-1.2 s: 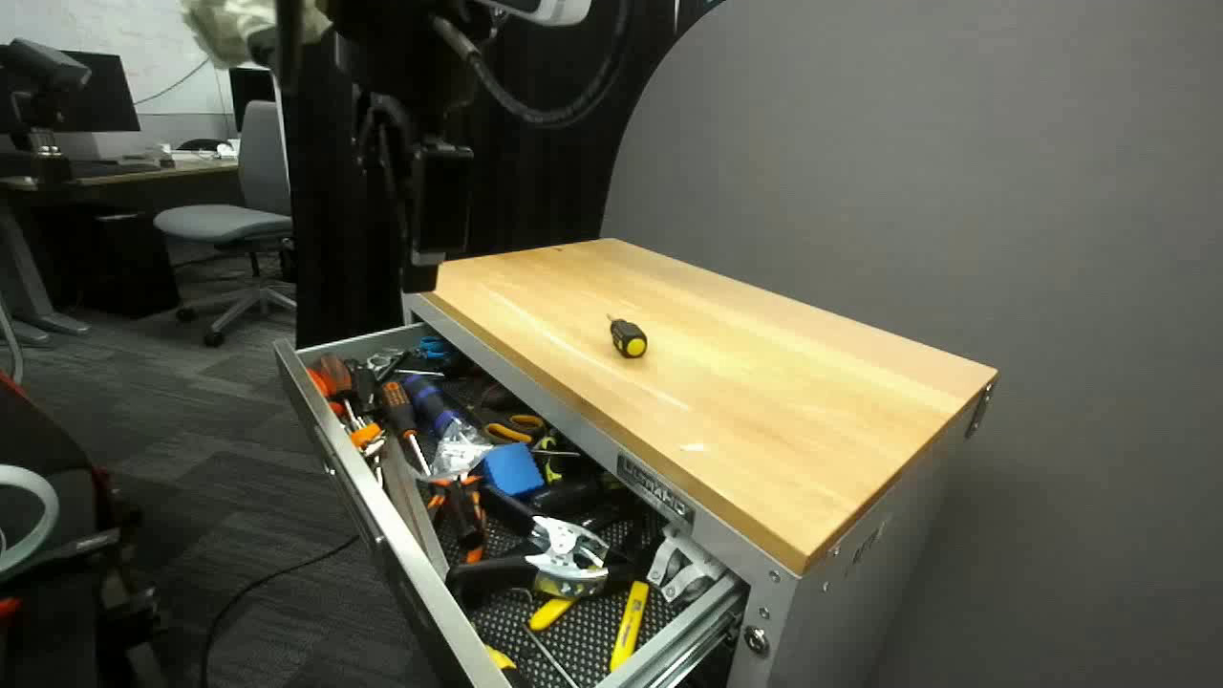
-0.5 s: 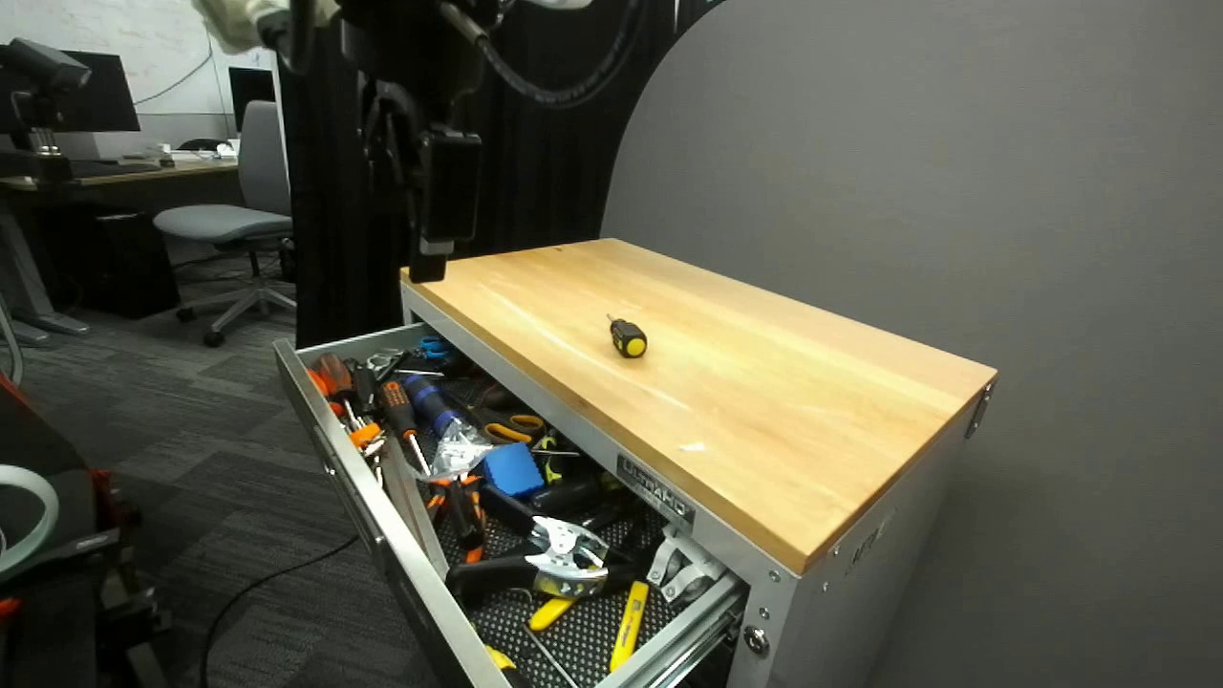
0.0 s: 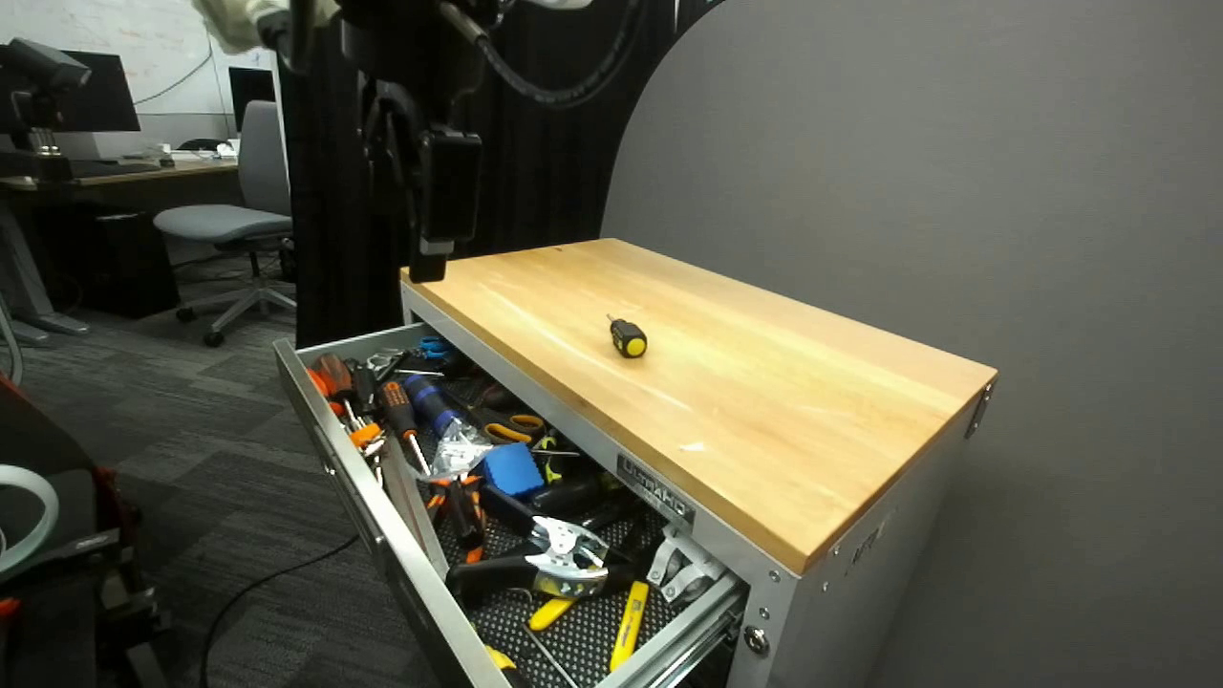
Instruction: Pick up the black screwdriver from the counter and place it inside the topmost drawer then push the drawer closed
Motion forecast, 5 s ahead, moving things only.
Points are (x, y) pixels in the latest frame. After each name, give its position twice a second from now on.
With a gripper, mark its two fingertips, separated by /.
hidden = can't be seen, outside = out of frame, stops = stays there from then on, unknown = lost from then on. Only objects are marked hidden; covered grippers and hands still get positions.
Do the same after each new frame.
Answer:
gripper: (427, 281)/(388, 219) (427, 281)/(388, 219) (435, 273)/(392, 219) (523, 254)/(470, 222) (563, 274)/(500, 255) (603, 300)/(547, 285) (652, 299)/(599, 287) (647, 325)/(589, 313) (641, 334)/(593, 324) (667, 335)/(617, 325) (662, 345)/(615, 336)

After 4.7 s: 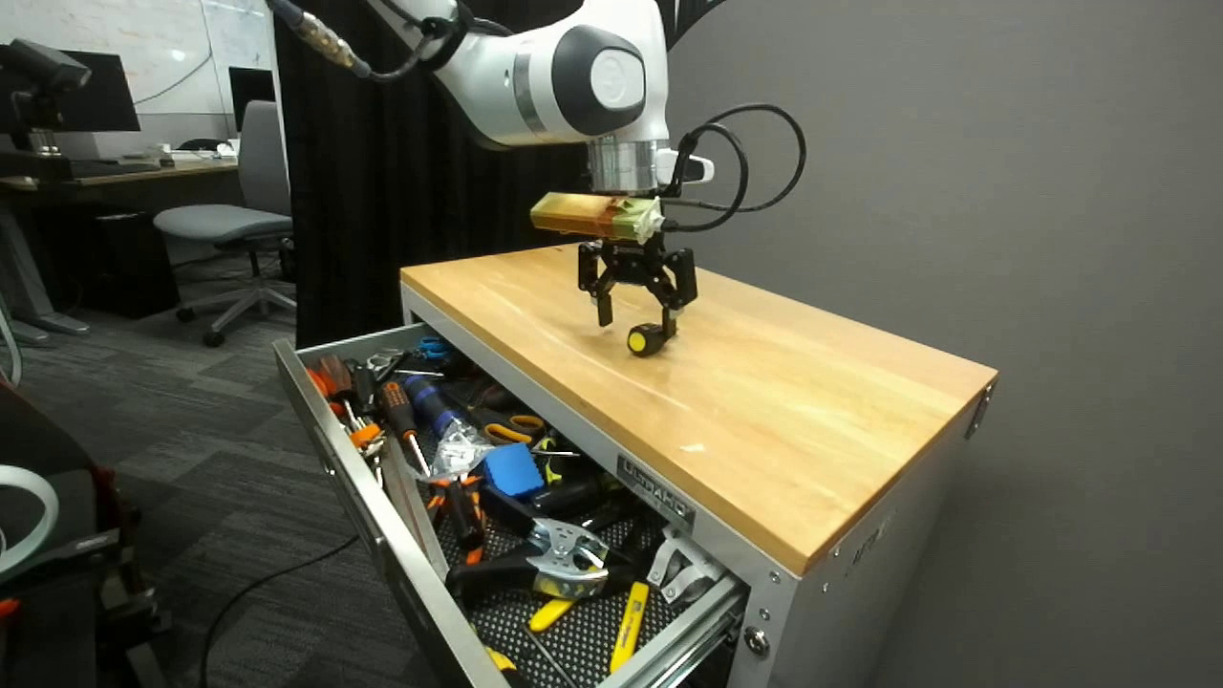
black stubby screwdriver with yellow cap: (648, 338) (637, 346) (626, 354) (543, 403) (448, 457) (393, 449) hidden hidden hidden hidden hidden
metal tool drawer with black front: (501, 505) (501, 505) (501, 505) (501, 505) (501, 505) (501, 505) (501, 505) (512, 502) (543, 494) (569, 488) (587, 481)
gripper: (670, 338)/(611, 327) (660, 347)/(628, 341) (652, 366)/(628, 360) (559, 391)/(535, 382) (471, 386)/(447, 372) (421, 435)/(381, 390) (317, 564)/(294, 480) (366, 583)/(360, 540) (438, 526)/(438, 526) (500, 475)/(500, 474) (517, 435)/(517, 435)

